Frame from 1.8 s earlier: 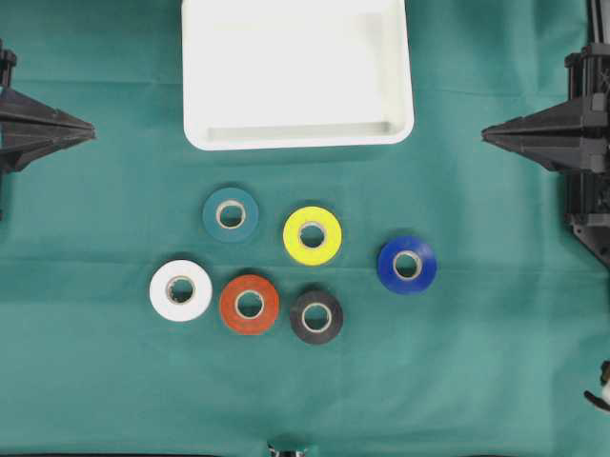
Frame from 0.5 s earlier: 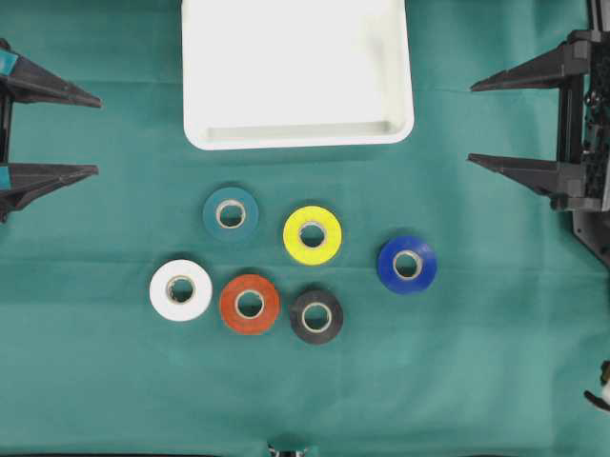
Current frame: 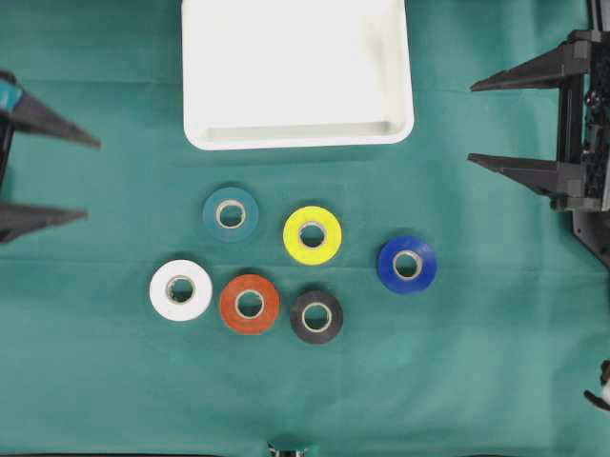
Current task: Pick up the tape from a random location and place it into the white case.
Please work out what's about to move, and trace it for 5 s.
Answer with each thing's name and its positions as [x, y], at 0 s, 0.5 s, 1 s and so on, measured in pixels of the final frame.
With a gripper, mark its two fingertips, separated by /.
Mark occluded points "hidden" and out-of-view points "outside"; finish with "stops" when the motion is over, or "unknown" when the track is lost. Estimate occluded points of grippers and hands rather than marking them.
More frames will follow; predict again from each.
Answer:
robot's left gripper: [104, 141]/[84, 228] [98, 187]/[65, 273] [126, 196]/[95, 281] [244, 231]/[217, 318] [341, 264]/[316, 352] [357, 271]/[332, 359] [356, 284]/[334, 364] [354, 296]/[330, 375] [353, 297]/[329, 376] [351, 300]/[329, 374] [337, 309]/[315, 375]
robot's right gripper: [476, 167]/[475, 82] [476, 167]/[476, 82] [475, 166]/[475, 81] [475, 168]/[475, 83] [475, 167]/[475, 83] [474, 168]/[474, 84] [474, 170]/[474, 86] [473, 171]/[473, 87] [473, 171]/[473, 88] [473, 171]/[472, 88] [464, 174]/[464, 93]

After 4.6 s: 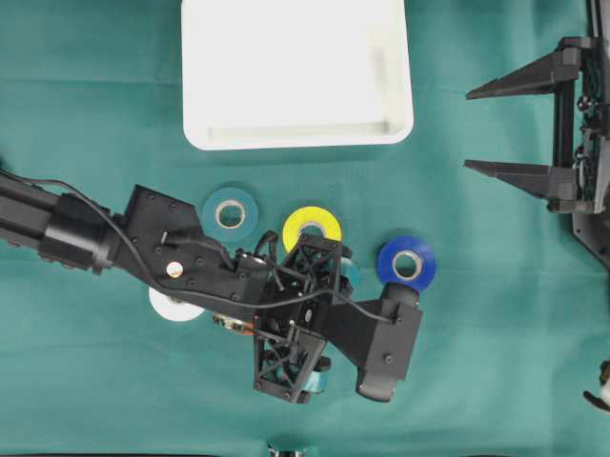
black tape roll: hidden hidden hidden [316, 317] [316, 319] [318, 320] [320, 319] [322, 319] [326, 315] [327, 309] [326, 305]
robot's left gripper: [350, 301]/[328, 373] [335, 309]/[313, 375] [331, 319]/[309, 380] [328, 320]/[307, 379] [320, 342]/[316, 354] [319, 342]/[315, 354] [316, 341]/[312, 353] [326, 343]/[321, 357] [334, 342]/[328, 358] [333, 333]/[326, 350] [333, 329]/[327, 346]
robot's right gripper: [472, 172]/[471, 89] [464, 174]/[463, 93] [457, 177]/[456, 98] [453, 179]/[453, 100] stops

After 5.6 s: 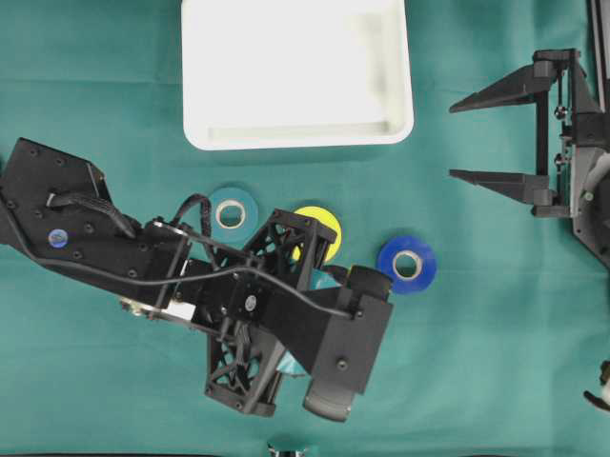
black tape roll: [325, 304] hidden [297, 90] [290, 46] [287, 39] [284, 33] [279, 48] [275, 64] [275, 74] [275, 80] [275, 80]
robot's left gripper: [331, 327]/[325, 345] [326, 226]/[323, 243] [307, 108]/[307, 124] [296, 42]/[298, 57] [296, 41]/[298, 56] [293, 45]/[295, 60] [289, 69]/[291, 83] [282, 75]/[284, 87] [288, 83]/[290, 95] [285, 59]/[295, 117] [282, 58]/[293, 117]

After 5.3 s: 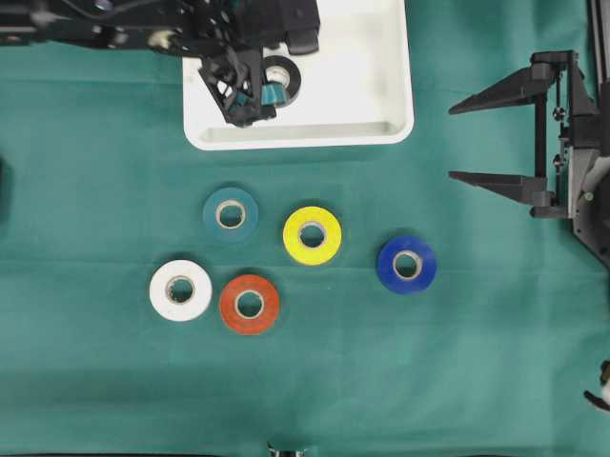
robot's left gripper: [281, 38]/[293, 103] [273, 7]/[286, 79] outside/[283, 72] [282, 44]/[288, 119] [295, 130]/[286, 208] [254, 113]/[246, 192] [171, 94]/[165, 178] [125, 115]/[120, 191] [121, 125]/[116, 198] stops
robot's right gripper: [454, 182]/[454, 104] [455, 182]/[455, 105] [455, 182]/[455, 105] [456, 182]/[455, 105] [456, 182]/[455, 105] [457, 182]/[456, 105] [462, 181]/[462, 103] [462, 183]/[461, 107] [459, 185]/[459, 110] [462, 199]/[458, 124] [468, 227]/[457, 153]

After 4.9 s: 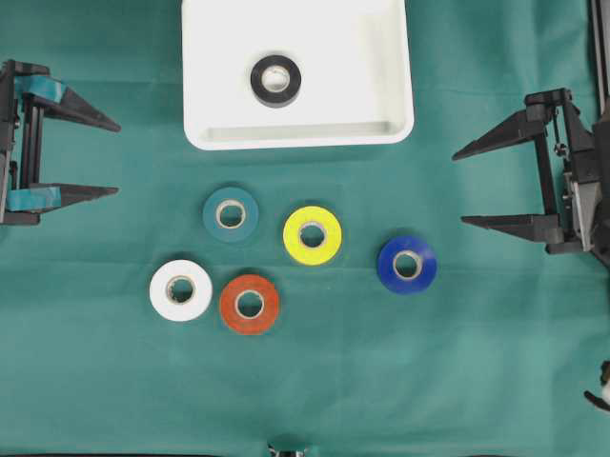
robot's right gripper: [468, 226]/[457, 151] [443, 230]/[433, 156] [354, 240]/[345, 165] [252, 249]/[244, 173] [189, 252]/[183, 175] [184, 254]/[178, 177] [214, 255]/[214, 186] [235, 255]/[237, 188] stops

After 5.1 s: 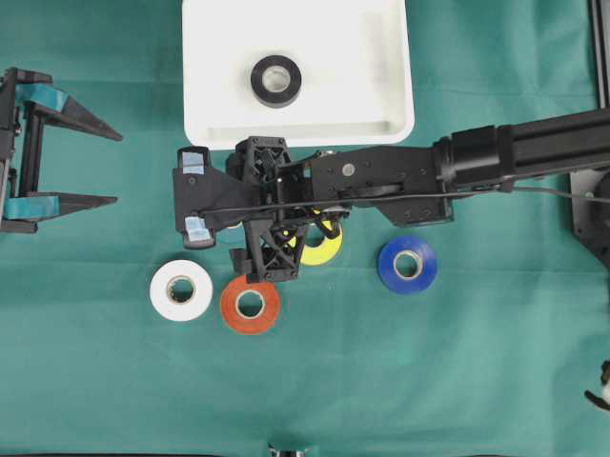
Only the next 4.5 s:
teal tape roll: [231, 214] hidden hidden hidden hidden hidden hidden hidden [236, 173] hidden
robot's right gripper: [231, 258]/[232, 193] [232, 264]/[235, 204] [227, 268]/[231, 209] [228, 259]/[231, 216] [228, 250]/[230, 221] [228, 249]/[230, 222] [232, 244]/[233, 222] [239, 227]/[241, 202] [243, 213]/[245, 187] [246, 201]/[248, 174]

